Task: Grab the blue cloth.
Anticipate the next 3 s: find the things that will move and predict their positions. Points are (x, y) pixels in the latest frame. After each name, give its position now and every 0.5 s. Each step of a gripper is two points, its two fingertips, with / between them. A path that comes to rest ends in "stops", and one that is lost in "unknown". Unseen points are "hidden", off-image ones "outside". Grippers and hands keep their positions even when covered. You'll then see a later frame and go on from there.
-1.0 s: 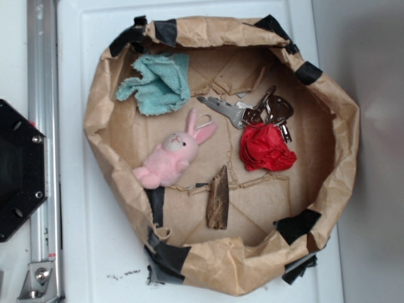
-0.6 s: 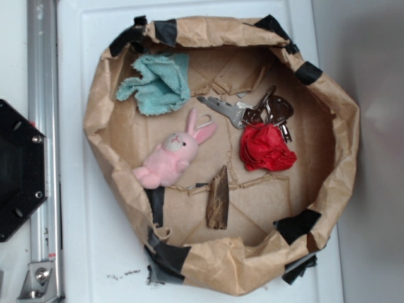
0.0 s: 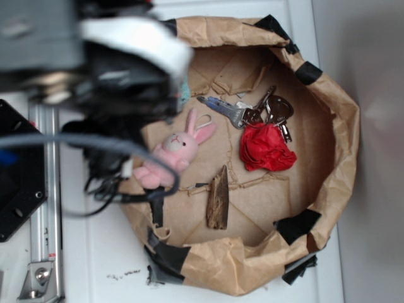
blue cloth: (155, 84) (155, 84) hidden hidden (154, 87) (151, 92) (165, 116)
black robot gripper: (107, 60)/(98, 123) (165, 65)/(156, 126) (172, 76)/(163, 125) (169, 73)/(161, 117) (165, 69)/(159, 109) (161, 80)/(158, 98) (178, 102)/(176, 115)

